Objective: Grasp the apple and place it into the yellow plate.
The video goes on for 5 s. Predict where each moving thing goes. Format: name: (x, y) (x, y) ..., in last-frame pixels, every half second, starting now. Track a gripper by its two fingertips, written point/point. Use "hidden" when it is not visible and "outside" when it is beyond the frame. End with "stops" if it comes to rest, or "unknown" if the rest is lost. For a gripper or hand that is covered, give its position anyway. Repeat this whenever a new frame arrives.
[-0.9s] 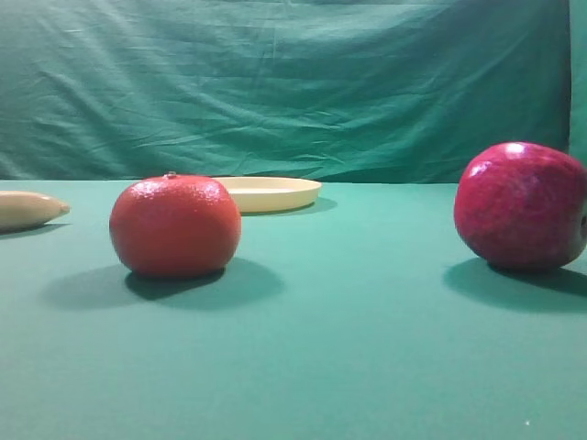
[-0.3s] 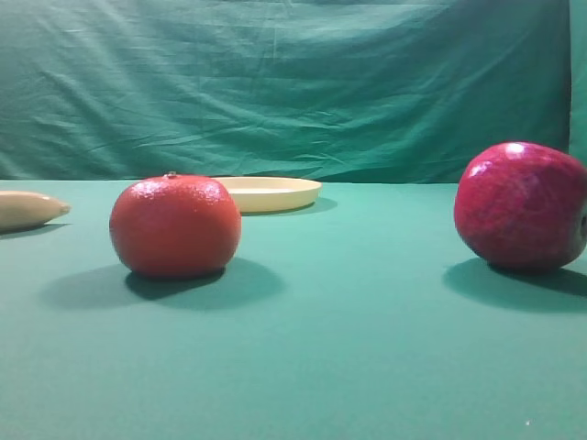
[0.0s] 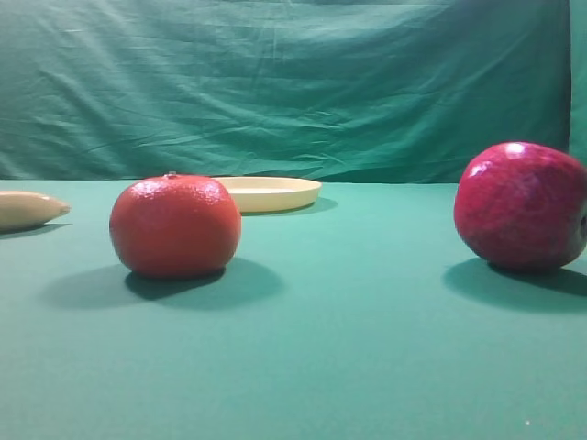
dark red apple: (522, 207) (522, 207) (522, 207) (522, 207) (522, 207) (522, 207) (522, 207) (522, 207) (516, 193) (469, 119) (361, 53)
black robot gripper: outside outside outside outside outside outside outside outside (468, 204)/(566, 179) (411, 139)/(505, 113) (315, 61)/(392, 49)

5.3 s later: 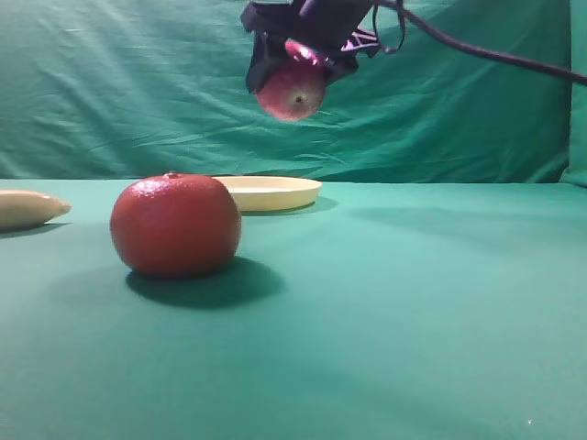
dark red apple: (291, 85) (274, 151) (272, 156) (271, 161) (275, 164) (285, 164) stops
black robot gripper: (251, 90)/(321, 84) (231, 127)/(299, 134) outside outside outside outside outside outside outside outside outside

